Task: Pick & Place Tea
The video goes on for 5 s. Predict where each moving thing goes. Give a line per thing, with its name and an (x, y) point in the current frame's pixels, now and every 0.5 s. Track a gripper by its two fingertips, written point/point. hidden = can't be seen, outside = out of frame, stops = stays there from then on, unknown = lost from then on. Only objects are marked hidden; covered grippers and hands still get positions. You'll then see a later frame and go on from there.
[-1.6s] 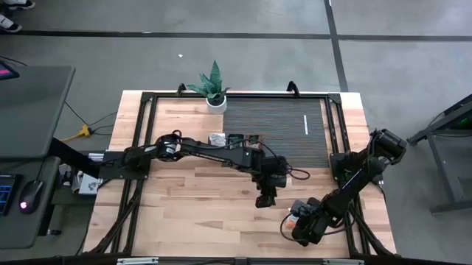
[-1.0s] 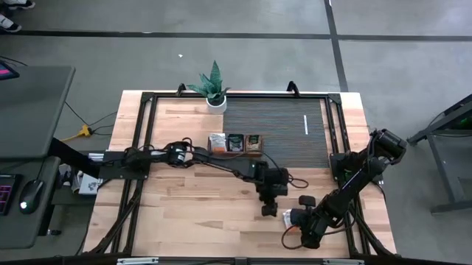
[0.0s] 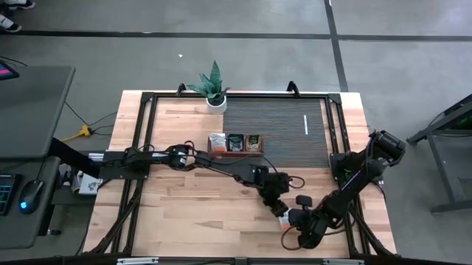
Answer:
white and orange tea packet: (287, 221) (286, 220) (286, 220) (286, 218) (279, 205) (262, 176) (245, 148) (230, 126) (218, 138) (218, 144) (219, 143)
robot's left gripper: (279, 212)/(284, 217) (277, 218)/(281, 223) (280, 218)/(280, 218) (280, 218)/(280, 218) (275, 207)/(275, 207) (248, 178)/(248, 178) (241, 146)/(241, 146) (223, 126)/(223, 126) (212, 141)/(212, 141) (214, 145)/(214, 145) (212, 140)/(212, 140)
robot's right gripper: (293, 223)/(293, 223) (289, 220)/(289, 220) (288, 221)/(288, 221) (292, 219)/(292, 219) (302, 203)/(302, 203) (301, 199)/(301, 199) (296, 191)/(296, 191) (293, 185)/(293, 185) (289, 178)/(289, 178) stops

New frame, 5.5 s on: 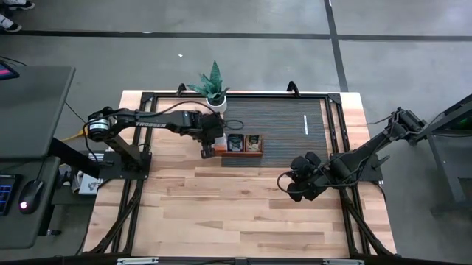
robot's left gripper: (214, 139)/(214, 139) (211, 142)/(211, 142) (211, 141)/(211, 141) (211, 136)/(212, 143) (208, 131)/(210, 137) (199, 142)/(200, 144) (188, 143)/(188, 144) (185, 144)/(185, 144) (184, 141)/(184, 141) (184, 136)/(184, 136) (184, 134)/(184, 134)
robot's right gripper: (286, 175)/(286, 175) (286, 175)/(286, 175) (286, 175)/(286, 175) (286, 175)/(286, 175) (284, 174)/(284, 174) (288, 168)/(288, 168) (280, 147)/(280, 147) (283, 134)/(283, 134) (298, 123)/(298, 123) (306, 125)/(306, 125) (298, 138)/(298, 138)

